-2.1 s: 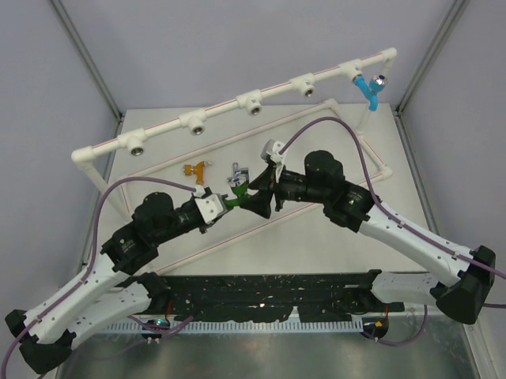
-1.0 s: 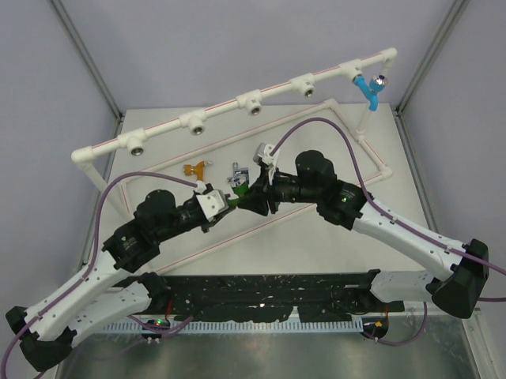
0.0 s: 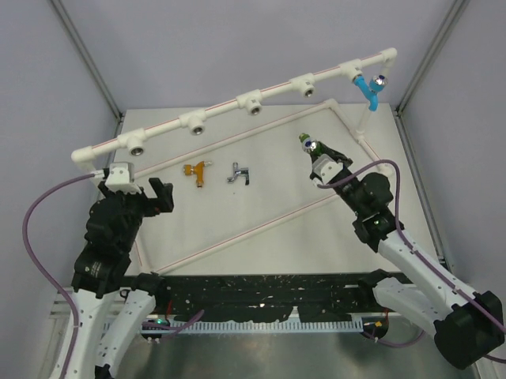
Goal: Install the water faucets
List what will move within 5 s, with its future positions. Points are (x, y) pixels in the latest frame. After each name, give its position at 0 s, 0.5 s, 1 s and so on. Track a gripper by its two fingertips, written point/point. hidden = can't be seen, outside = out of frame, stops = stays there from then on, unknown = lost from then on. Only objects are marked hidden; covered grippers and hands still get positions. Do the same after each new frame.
green faucet: (311, 147) (330, 120) (318, 115) (316, 113) (317, 110) (319, 110) (321, 109) (321, 105) (315, 107) (311, 108) (311, 110)
robot's left gripper: (139, 185)/(171, 183) (102, 197)/(136, 185) (103, 193)/(137, 181) (103, 188)/(139, 179) (126, 173)/(153, 163) (124, 163)/(136, 142) (123, 150)/(124, 129) (119, 142)/(117, 134) stops
robot's right gripper: (310, 149)/(317, 142) (329, 121)/(338, 115) (319, 116)/(326, 110) (316, 112)/(323, 106) (319, 111)/(326, 105) (322, 110)/(329, 104) (323, 110)/(330, 104) (324, 105)/(331, 99) (320, 106)/(325, 99) (315, 109)/(320, 103) (315, 110)/(319, 104)

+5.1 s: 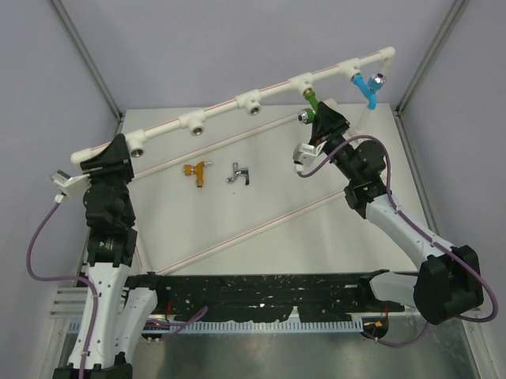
green faucet: (311, 110) (306, 103) (311, 100) (313, 104) (318, 108) (316, 109) (314, 109) (310, 106) (309, 103) (310, 100) (311, 96)

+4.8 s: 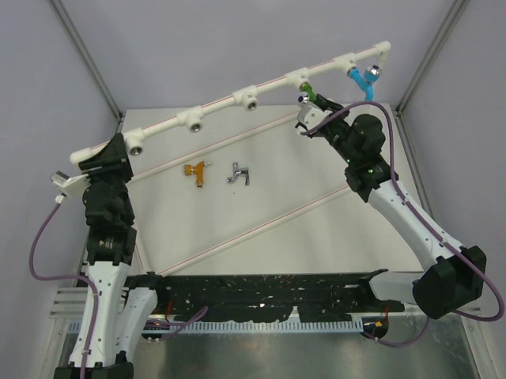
green faucet: (310, 97) (314, 95) (318, 93) (320, 94) (321, 94) (322, 98) (324, 102) stops
robot's right gripper: (308, 104)/(315, 96) (307, 101)/(316, 96) (308, 98)/(316, 98) (308, 98)/(315, 101) (309, 94)/(314, 99) (300, 90)/(310, 101) (301, 99)/(313, 109) (308, 107)/(319, 114) (317, 103)/(329, 107) (317, 105)/(323, 108) (317, 103)/(320, 108)

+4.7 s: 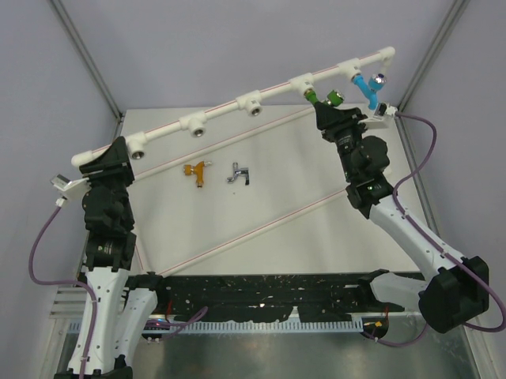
green faucet: (324, 102) (325, 104) (325, 106) (326, 108) (326, 109) (326, 109) (326, 109) (324, 109) (320, 111) stops
robot's left gripper: (123, 146)/(121, 138) (123, 145)/(121, 138) (124, 146)/(121, 139) (123, 148)/(121, 141) (116, 167)/(129, 148) (109, 203)/(140, 191) (103, 216)/(133, 201) stops
robot's right gripper: (317, 104)/(321, 107) (318, 102)/(319, 108) (320, 96)/(320, 115) (325, 137)/(345, 142) (329, 160)/(362, 141) (325, 139)/(352, 113) (317, 129)/(336, 103) (320, 114)/(327, 104) (319, 112)/(327, 108) (322, 104)/(330, 109) (337, 113)/(371, 97)

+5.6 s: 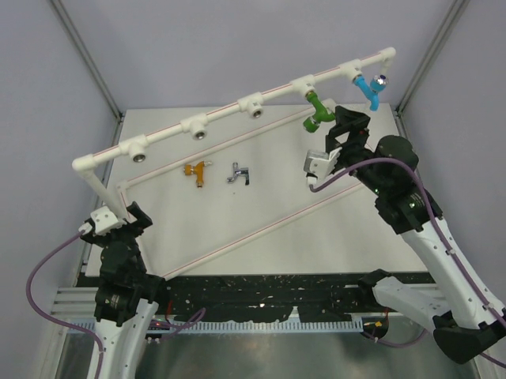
green faucet: (318, 113) (317, 113) (314, 110) (315, 103) (320, 102) (320, 104) stops
robot's right gripper: (329, 135)/(337, 107) (328, 126)/(328, 103) (322, 115)/(325, 105) (309, 110)/(316, 109) (319, 104)/(327, 109) (331, 112)/(362, 100) (327, 97)/(352, 80) (339, 93)/(341, 92) (337, 105)/(368, 84) (321, 135)/(338, 107) (315, 122)/(327, 100)

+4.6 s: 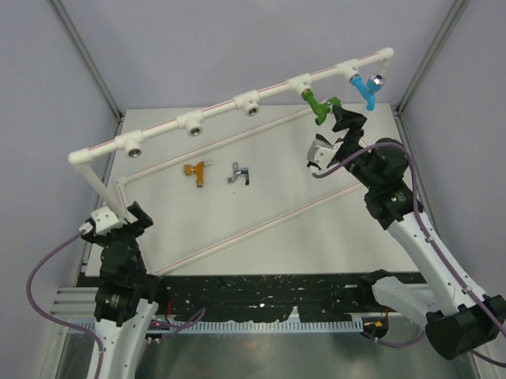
green faucet: (322, 107) (320, 109) (318, 114) (315, 116) (314, 115) (315, 115) (314, 114) (314, 111) (317, 108) (322, 108) (323, 110)
robot's right gripper: (319, 133)/(334, 106) (314, 121)/(325, 101) (313, 116)/(322, 111) (316, 111)/(317, 115) (334, 113)/(350, 119) (332, 128)/(366, 104) (318, 138)/(326, 110) (312, 122)/(316, 106) (313, 114)/(322, 110) (322, 108)/(324, 114) (330, 119)/(350, 123)

